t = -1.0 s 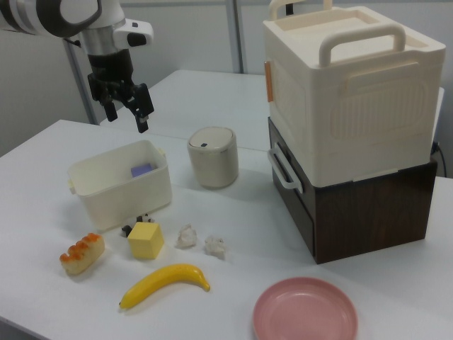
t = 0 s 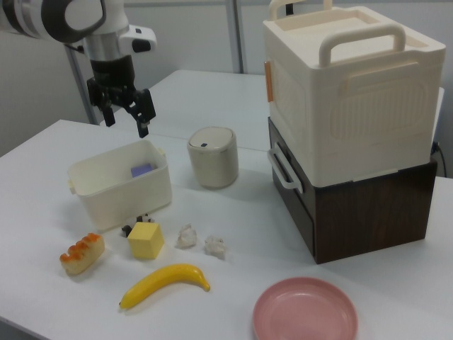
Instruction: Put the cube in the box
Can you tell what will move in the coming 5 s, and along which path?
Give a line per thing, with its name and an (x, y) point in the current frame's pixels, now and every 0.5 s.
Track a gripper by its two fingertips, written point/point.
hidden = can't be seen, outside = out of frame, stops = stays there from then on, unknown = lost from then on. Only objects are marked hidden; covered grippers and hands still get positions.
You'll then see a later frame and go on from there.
yellow cube: (146, 240) (146, 240) (146, 240) (147, 237) (148, 231) (150, 225) (141, 204) (124, 171) (112, 168) (106, 197) (112, 195)
gripper: (145, 136)/(114, 127) (146, 177)/(112, 170) (149, 218)/(116, 213) (154, 227)/(121, 223) (160, 235)/(128, 232) (157, 238)/(138, 237) (167, 183)/(148, 181) (141, 154)/(125, 151) (120, 150)/(104, 147) (122, 141)/(95, 135) (119, 149)/(92, 143)

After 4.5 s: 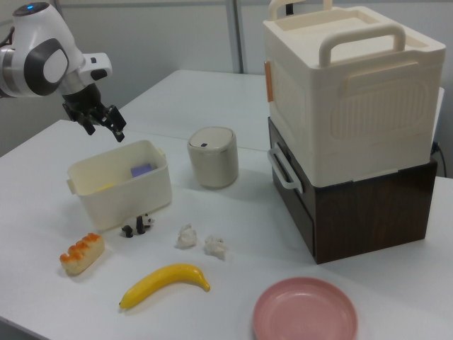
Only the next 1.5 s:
yellow cube: (105, 198) (113, 195) (120, 191) (122, 191)
gripper: (122, 141)/(95, 135) (119, 149)/(92, 143) (154, 122)/(129, 112) (154, 124)/(130, 114)

